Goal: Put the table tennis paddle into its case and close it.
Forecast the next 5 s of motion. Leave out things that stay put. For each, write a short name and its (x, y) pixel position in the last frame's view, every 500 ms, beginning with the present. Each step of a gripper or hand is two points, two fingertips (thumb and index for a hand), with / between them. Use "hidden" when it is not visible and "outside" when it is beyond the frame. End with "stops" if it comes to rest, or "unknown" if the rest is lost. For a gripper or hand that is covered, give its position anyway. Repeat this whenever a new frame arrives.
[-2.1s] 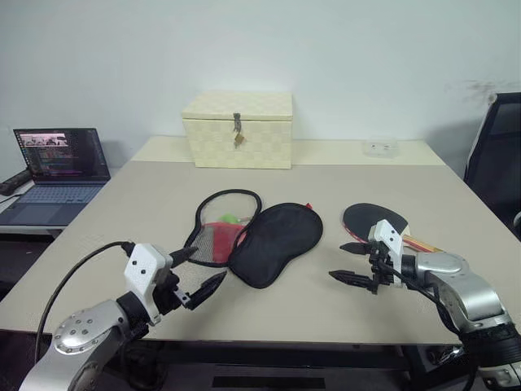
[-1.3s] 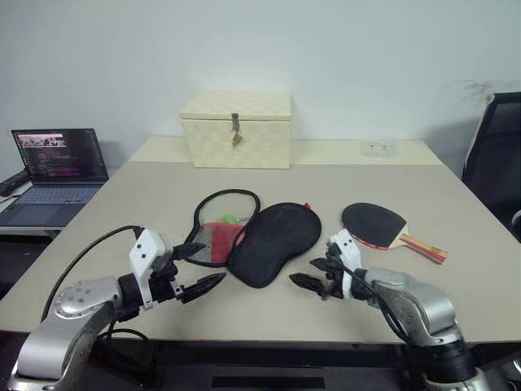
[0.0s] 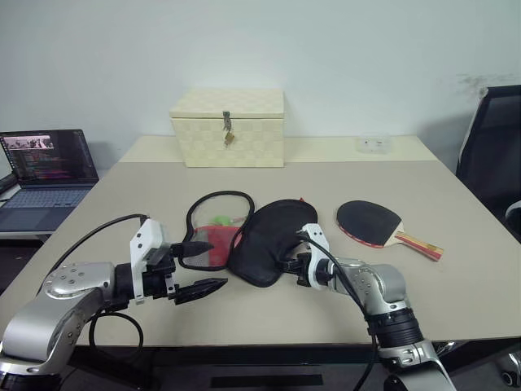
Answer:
black table tennis paddle: (379, 227) (379, 227) (379, 227) (379, 227) (379, 227) (374, 225) (384, 222) (378, 234) (373, 233) (371, 232) (340, 216)
black and red paddle case: (249, 237) (270, 246) (273, 246) (274, 247) (274, 247) (271, 247) stops
green ring zipper pull: (221, 226) (231, 226) stops
left gripper: (215, 246)/(229, 280) (230, 243)/(243, 278) (239, 240)/(248, 275) (247, 236)/(255, 272) (250, 235)/(257, 270) (248, 234)/(256, 270) (247, 233)/(256, 269) (247, 236)/(256, 271) (250, 234)/(257, 269) (249, 235)/(257, 269) (239, 234)/(251, 267)
right gripper: (278, 261)/(276, 265) (317, 261)/(316, 266) (356, 248)/(347, 254) (401, 229)/(382, 239) (420, 231)/(398, 243) (406, 237)/(393, 246) (402, 239)/(398, 244) (388, 255)/(383, 259) (383, 253)/(367, 257) (380, 252)/(374, 256) (349, 236)/(343, 240)

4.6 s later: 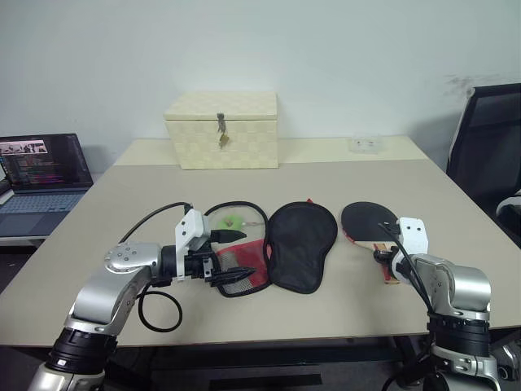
black table tennis paddle: (371, 232) (333, 212) (309, 210) (307, 219) (305, 229) (304, 234) stops
black and red paddle case: (269, 246) (269, 246) (267, 245) (267, 245) (267, 245) (267, 245) (267, 245) (267, 245) (275, 242) (282, 239) (302, 241)
left gripper: (247, 235)/(256, 270) (237, 233)/(249, 266) (231, 235)/(244, 267) (225, 230)/(238, 263) (219, 226)/(232, 258) (215, 227)/(229, 258) (210, 232)/(225, 259) (197, 235)/(215, 258) (219, 230)/(229, 244) (241, 224)/(244, 229) (267, 218)/(268, 222)
right gripper: (380, 252)/(374, 256) (341, 232)/(335, 236) (318, 230)/(313, 234) (316, 239)/(310, 243) (315, 248)/(308, 252) (317, 250)/(304, 258) (315, 252)/(303, 269) (322, 247)/(309, 271) (331, 245)/(319, 270) (341, 244)/(329, 268) (350, 240)/(332, 259)

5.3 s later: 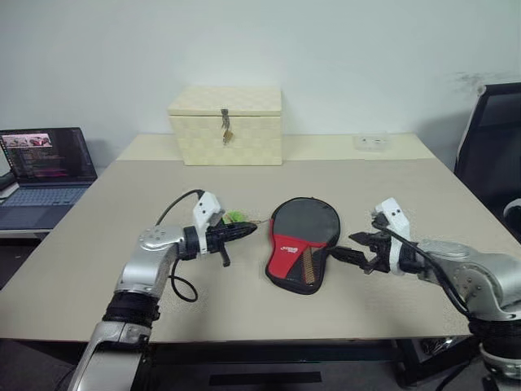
black table tennis paddle: (306, 237) (306, 237) (300, 237) (292, 236) (286, 245) (288, 262) (297, 268) (298, 268) (300, 268) stops
black and red paddle case: (303, 244) (304, 244) (297, 243) (290, 243) (284, 251) (285, 271) (294, 278) (295, 279) (298, 279) stops
green ring zipper pull: (236, 223) (236, 223) (230, 225) (222, 227) (222, 228) (230, 228) (236, 230) (237, 229) (241, 229) (244, 228) (248, 223)
left gripper: (256, 225)/(257, 228) (228, 230)/(229, 233) (228, 231)/(229, 234) (228, 234)/(229, 237) (229, 244)/(229, 247) (232, 260)/(233, 263) (234, 260)/(234, 263) (228, 249)/(229, 253) (221, 230)/(228, 237) (232, 225)/(246, 235) (241, 219)/(256, 229)
right gripper: (348, 236)/(325, 250) (322, 253)/(313, 256) (309, 253)/(304, 256) (300, 253)/(297, 256) (296, 261)/(293, 265) (302, 279)/(300, 283) (315, 283)/(311, 287) (306, 266)/(295, 277) (289, 243)/(271, 264) (291, 248)/(272, 269) (293, 253)/(273, 273)

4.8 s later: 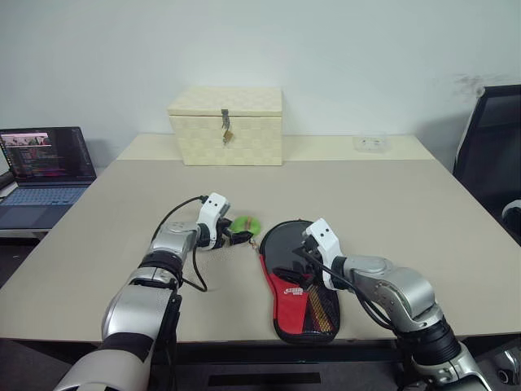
green ring zipper pull: (245, 227) (252, 216) (260, 205) (271, 195) (310, 207) (340, 219) (347, 233) (346, 237) stops
left gripper: (238, 223)/(253, 234) (247, 212)/(259, 222) (256, 201)/(265, 210) (269, 191)/(276, 199) (309, 204)/(313, 211) (340, 217)/(342, 224) (348, 227)/(347, 238) (329, 224)/(333, 240) (305, 217)/(315, 240) (295, 222)/(309, 246) (296, 234)/(309, 258)
right gripper: (291, 250)/(272, 270) (295, 258)/(276, 276) (298, 265)/(279, 282) (302, 275)/(285, 290) (308, 291)/(290, 304) (309, 295)/(290, 308) (305, 294)/(287, 307) (321, 277)/(301, 295) (341, 255)/(320, 280) (348, 239)/(333, 262) (344, 234)/(337, 247)
human hand: outside outside outside outside (8, 152)/(15, 152) (2, 167)/(7, 168) outside outside outside outside outside

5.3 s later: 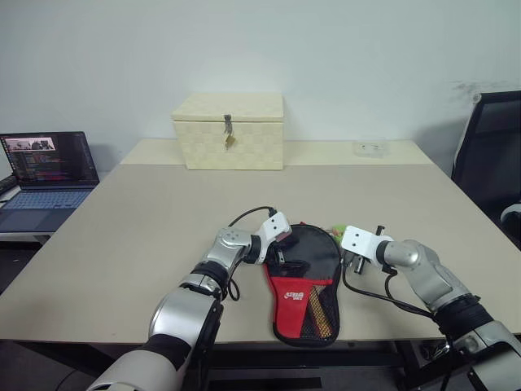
black table tennis paddle: (306, 274) (309, 274) (312, 277) (316, 289) (314, 290) (311, 290) (312, 290) (304, 288) (297, 263) (296, 266) (302, 266)
black and red paddle case: (304, 283) (307, 283) (310, 287) (311, 303) (309, 304) (306, 303) (308, 303) (300, 301) (296, 275) (296, 279) (301, 279)
green ring zipper pull: (343, 237) (360, 269) (374, 313) (369, 365) (349, 353) (336, 353) (342, 357) (335, 355) (351, 295) (365, 306) (369, 308)
left gripper: (299, 239)/(309, 265) (302, 241)/(313, 267) (308, 243)/(319, 269) (314, 245)/(325, 272) (306, 241)/(317, 267) (266, 223)/(275, 248) (249, 237)/(255, 268) (251, 240)/(257, 271) (252, 239)/(258, 271) (253, 241)/(260, 273) (277, 241)/(282, 272)
right gripper: (340, 236)/(336, 244) (357, 269)/(355, 277) (373, 315)/(371, 323) (373, 363)/(371, 374) (355, 330)/(350, 349) (355, 239)/(344, 248) (349, 254)/(340, 258) (336, 252)/(334, 257) (306, 216)/(305, 221) (304, 224)/(307, 231) (332, 232)/(325, 248)

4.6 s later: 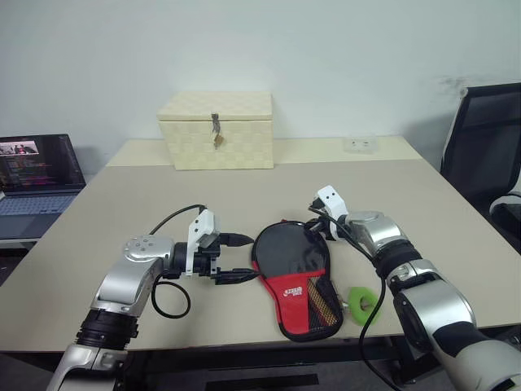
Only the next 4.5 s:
black table tennis paddle: (296, 266) (303, 266) (308, 266) (308, 266) (312, 267) (316, 268) (320, 268) (323, 268) (319, 268) (308, 267)
black and red paddle case: (296, 279) (303, 279) (307, 279) (307, 279) (311, 279) (315, 280) (319, 281) (322, 281) (319, 280) (307, 279)
green ring zipper pull: (364, 306) (370, 308) (374, 309) (374, 307) (380, 321) (386, 335) (382, 357) (359, 377) (335, 368) (318, 352)
left gripper: (255, 241)/(261, 273) (283, 241)/(288, 272) (302, 244)/(306, 276) (307, 250)/(310, 283) (310, 253)/(313, 285) (314, 255)/(316, 287) (317, 257)/(320, 288) (320, 256)/(324, 287) (303, 248)/(309, 279) (258, 230)/(268, 259)
right gripper: (304, 223)/(307, 231) (339, 234)/(329, 253) (361, 257)/(347, 285) (365, 291)/(353, 324) (373, 310)/(366, 333) (382, 328)/(378, 342) (380, 353)/(379, 362) (357, 368)/(355, 385) (342, 323)/(337, 348) (349, 234)/(339, 254)

